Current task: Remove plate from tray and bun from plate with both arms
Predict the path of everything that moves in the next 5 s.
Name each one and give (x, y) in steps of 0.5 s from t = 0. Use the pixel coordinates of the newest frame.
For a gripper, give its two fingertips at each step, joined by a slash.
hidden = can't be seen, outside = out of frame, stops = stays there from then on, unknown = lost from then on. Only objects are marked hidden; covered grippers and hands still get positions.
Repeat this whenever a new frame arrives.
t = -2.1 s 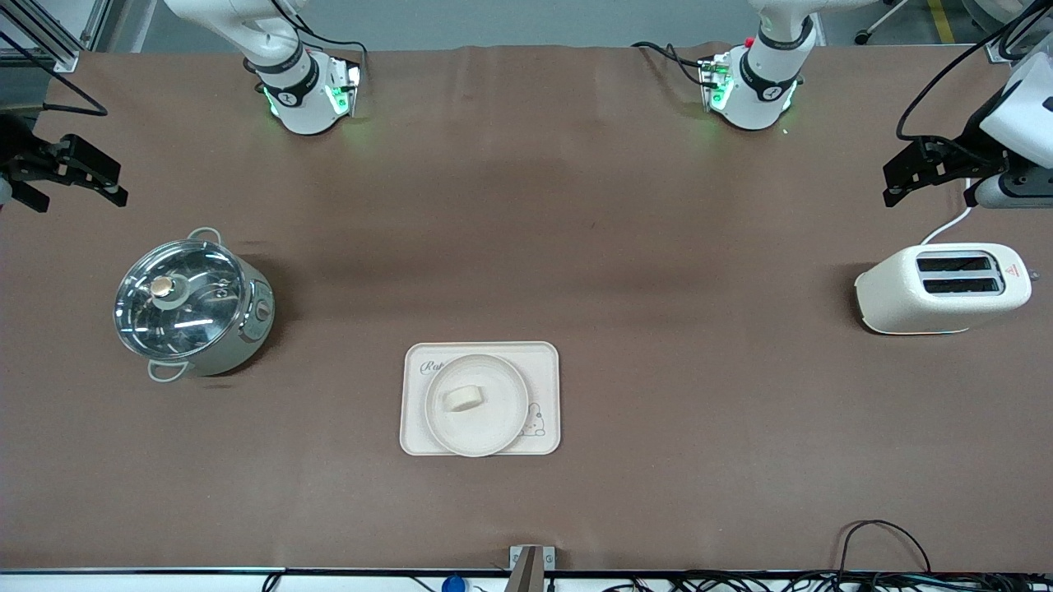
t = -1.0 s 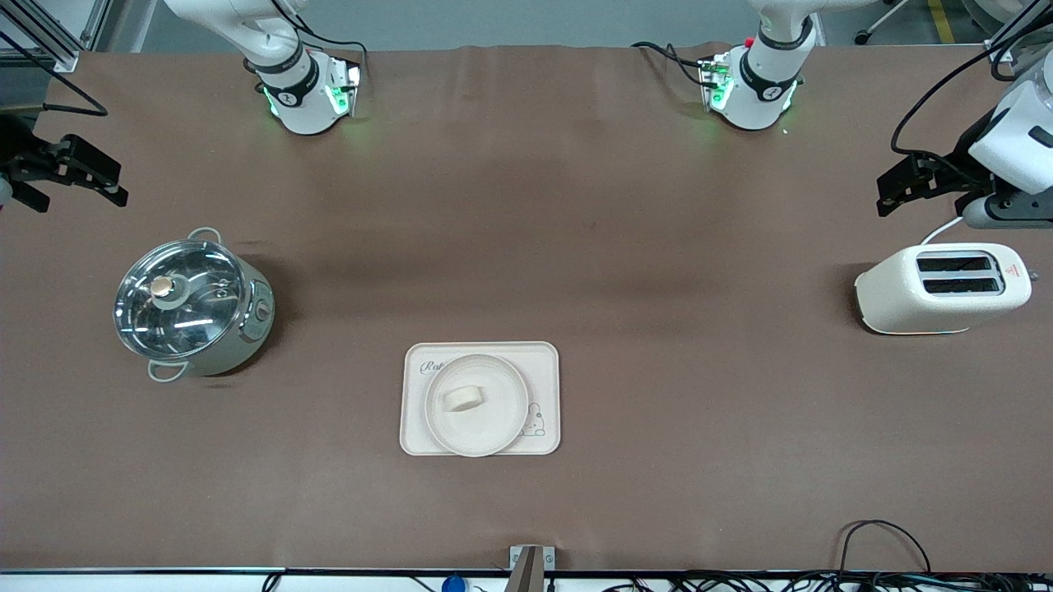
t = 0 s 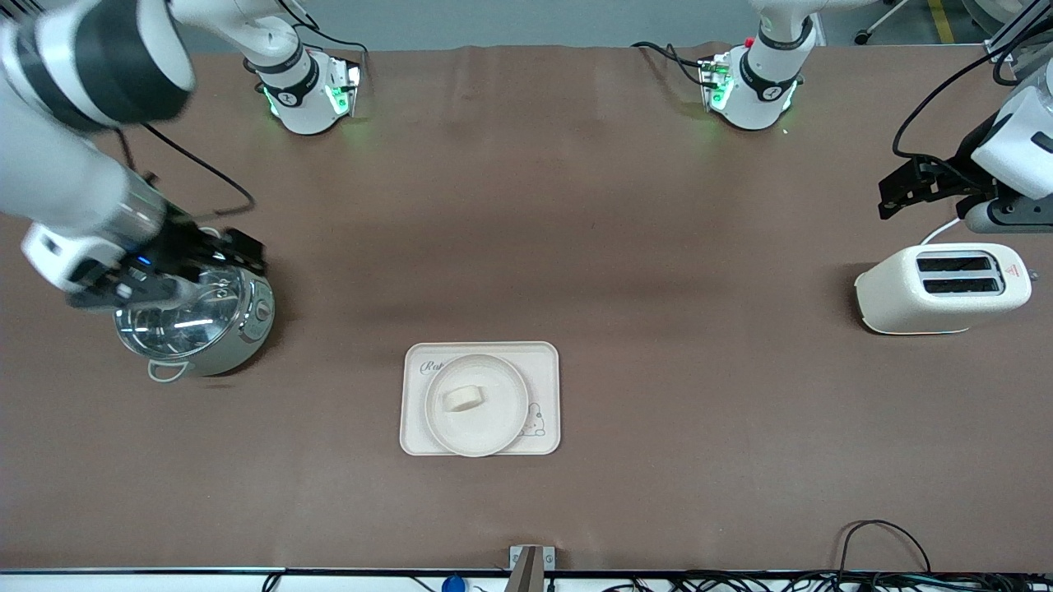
round white plate: (477, 405) (477, 405) (477, 405) (477, 405) (477, 405) (477, 405) (477, 405) (480, 413) (483, 416) (477, 388) (472, 345)
small white bun: (462, 398) (462, 398) (462, 398) (462, 398) (462, 398) (462, 398) (462, 398) (466, 403) (472, 403) (465, 378) (459, 337)
robot's left gripper: (884, 214)/(955, 213) (889, 214)/(961, 213) (883, 217)/(954, 217) (875, 223)/(945, 223) (865, 243)/(931, 244) (863, 247)/(930, 247) (862, 248)/(928, 248) (862, 248)/(928, 248) (863, 248)/(928, 248) (861, 248)/(927, 248) (818, 258)/(873, 261)
robot's right gripper: (194, 273)/(253, 266) (312, 350)/(362, 343) (369, 387)/(410, 384) (407, 407)/(430, 405) (422, 409)/(442, 408) (418, 417)/(438, 416) (420, 419)/(436, 419) (429, 421)/(431, 420) (433, 417)/(435, 417) (423, 391)/(425, 391) (419, 350)/(421, 349)

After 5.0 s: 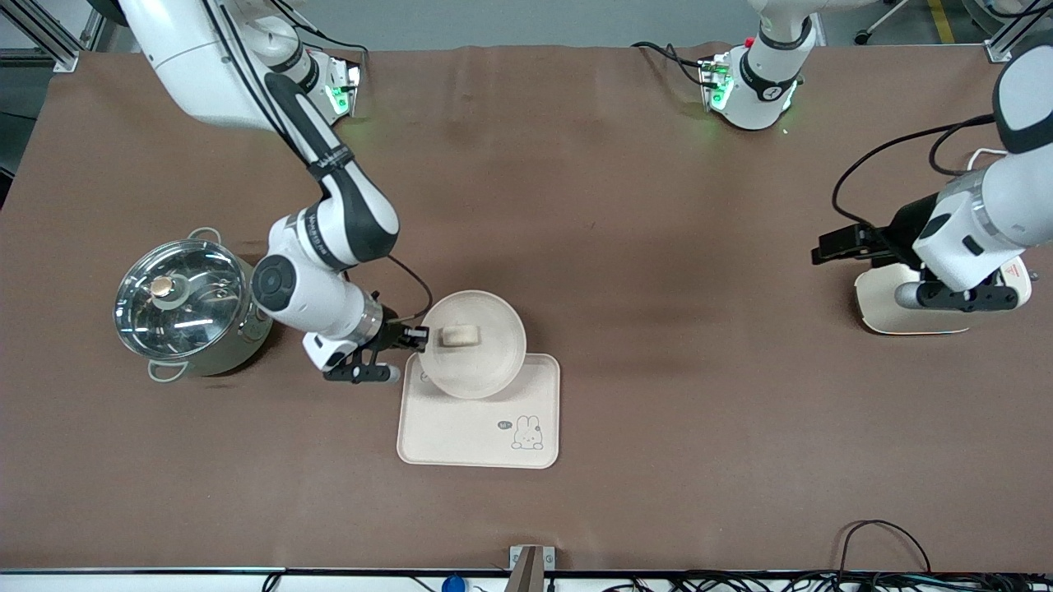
round white plate: (472, 344) (492, 300) (488, 263) (483, 243) (479, 228) stops
small white bun: (459, 335) (479, 294) (476, 256) (471, 237) (467, 223) (467, 222) (467, 222) hidden hidden hidden hidden
robot's left gripper: (816, 259)/(870, 262) (769, 278)/(816, 280) (728, 285)/(773, 288) (698, 286)/(744, 287) (630, 281)/(675, 276) (558, 268)/(600, 257) (512, 246)/(548, 232) (484, 238)/(515, 225) (463, 225)/(488, 213) (457, 224)/(482, 212) (451, 225)/(473, 214)
robot's right gripper: (420, 348)/(422, 348) (449, 308)/(451, 307) (441, 271)/(442, 270) (430, 251)/(432, 251) (433, 237)/(435, 236) (426, 239)/(455, 232) (423, 258)/(462, 251) (351, 299)/(392, 295) (186, 320)/(235, 321) (92, 299)/(153, 301) (20, 278)/(89, 278)

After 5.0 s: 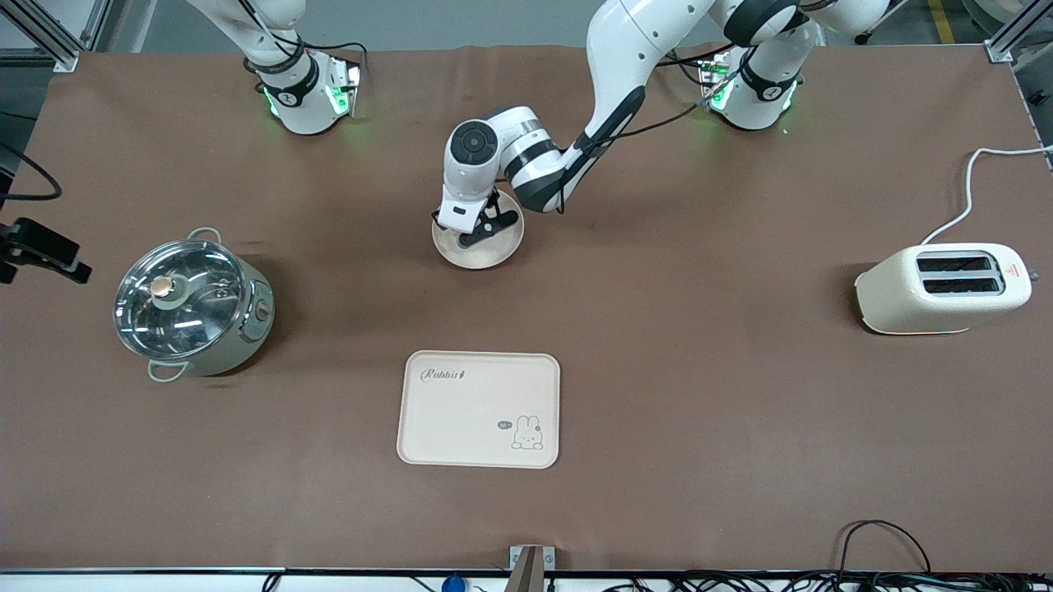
small white bun: hidden hidden hidden (587, 349) (670, 381) (716, 392) (723, 386) (731, 383) stops
robot's left gripper: (451, 225)/(473, 214) (459, 224)/(467, 220) (456, 234)/(459, 232) (540, 315)/(543, 313) (689, 393)/(692, 391) (735, 404)/(738, 402) (729, 393)/(731, 391) (728, 399)/(744, 382) (776, 418)/(819, 393) (867, 365)/(930, 347) (914, 260)/(989, 250)
robot's right gripper: (17, 277)/(86, 277) (18, 253)/(91, 253) (27, 247)/(100, 247) (53, 236)/(122, 235) (49, 229)/(119, 228) stops

